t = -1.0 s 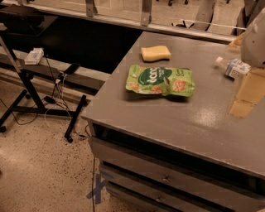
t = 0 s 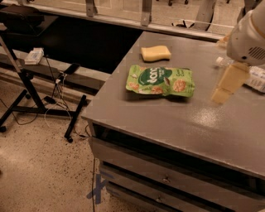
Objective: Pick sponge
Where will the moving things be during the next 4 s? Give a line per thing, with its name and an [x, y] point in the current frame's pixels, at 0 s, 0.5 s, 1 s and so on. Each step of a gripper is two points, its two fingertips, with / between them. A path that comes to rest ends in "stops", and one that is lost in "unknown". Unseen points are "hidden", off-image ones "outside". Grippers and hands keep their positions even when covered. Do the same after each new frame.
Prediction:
yellow sponge: [156, 53] [156, 53] [156, 53] [156, 53] [156, 53] [156, 53] [156, 53] [155, 52] [153, 49]
robot gripper: [216, 104]/[215, 47] [192, 81]/[202, 38] [173, 64]/[192, 32] [166, 61]/[187, 34] [163, 60]/[185, 36] [158, 62]/[179, 40] [154, 62]/[173, 44] [157, 59]/[166, 48] [157, 55]/[165, 45]

